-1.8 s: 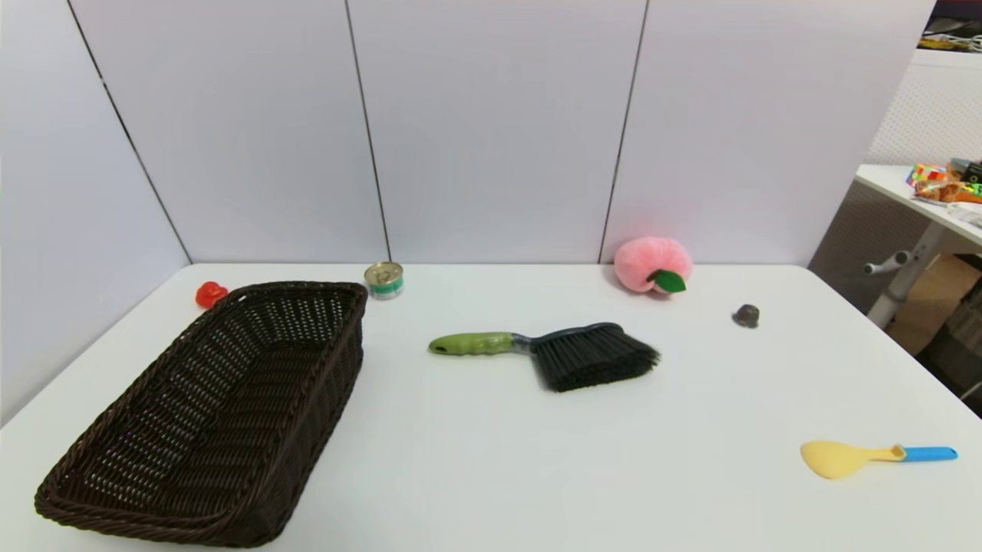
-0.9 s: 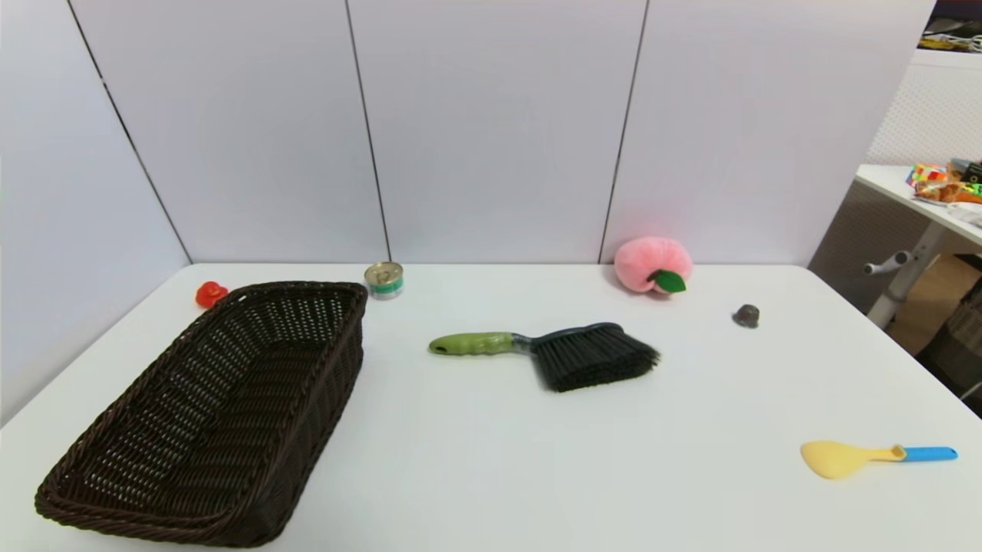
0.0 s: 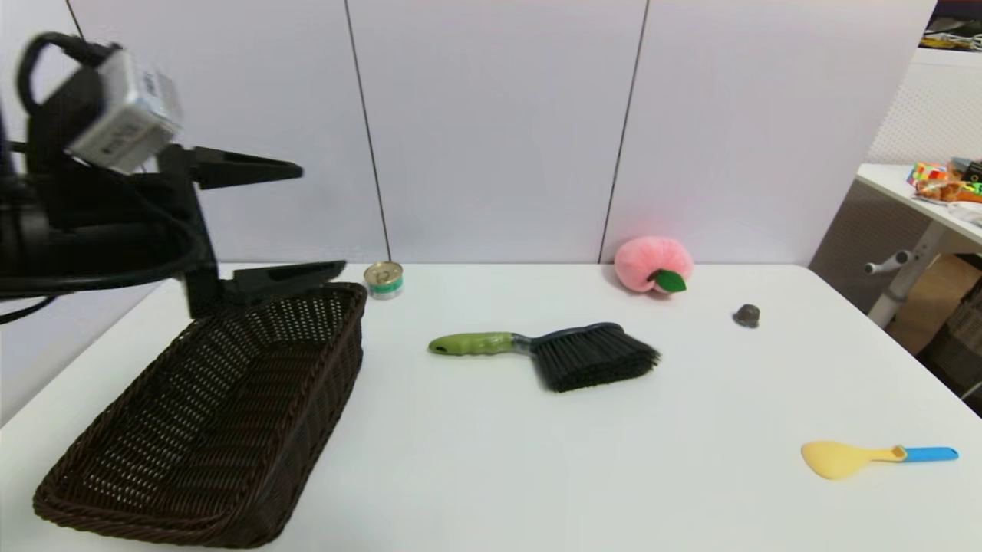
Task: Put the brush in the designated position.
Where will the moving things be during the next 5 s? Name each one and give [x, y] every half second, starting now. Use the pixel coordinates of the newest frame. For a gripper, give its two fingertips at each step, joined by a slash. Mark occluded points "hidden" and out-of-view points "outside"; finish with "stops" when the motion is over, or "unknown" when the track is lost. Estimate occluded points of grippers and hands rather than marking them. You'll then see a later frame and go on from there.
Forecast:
black brush with green handle: [555, 354] [555, 354] [555, 354] [555, 354] [555, 355] [552, 343] [561, 301] [512, 230] [431, 207] [346, 213] [325, 229]
black robot gripper: [302, 170]/[345, 265] [429, 236]/[448, 308] [493, 278]/[511, 333] [501, 306]/[518, 358] [504, 328]/[518, 364] [505, 323]/[515, 348] [512, 288]/[522, 309] [464, 221]/[472, 242] [387, 199]/[394, 221] [306, 204]/[314, 225] [287, 222]/[295, 243]

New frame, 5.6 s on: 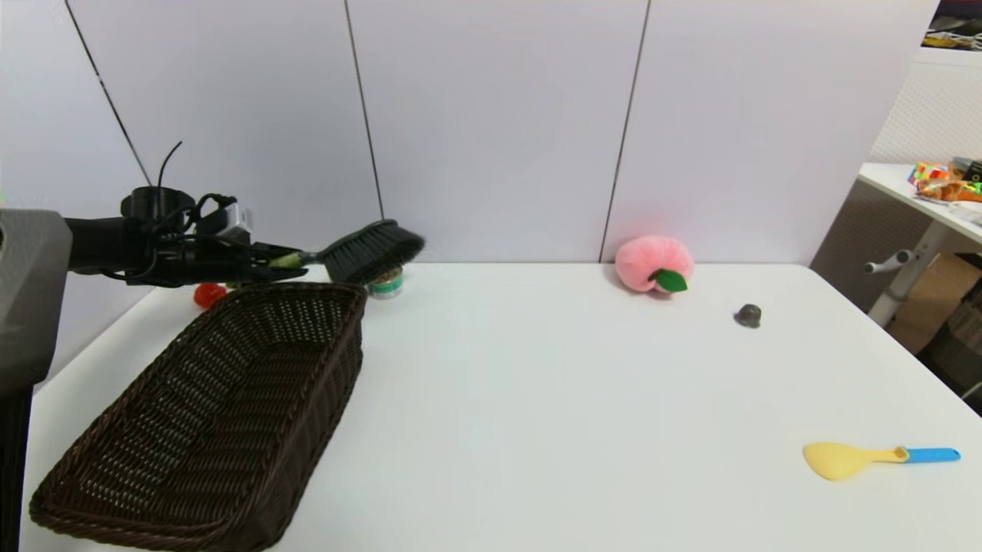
black robot gripper: [302, 251]/[308, 271] [306, 259]/[311, 281] [308, 261]/[314, 292] [304, 252]/[314, 301] [255, 217]/[276, 266] [207, 173]/[240, 221] [158, 93]/[210, 139] [74, 149]/[126, 214] [0, 276]/[37, 366] outside outside

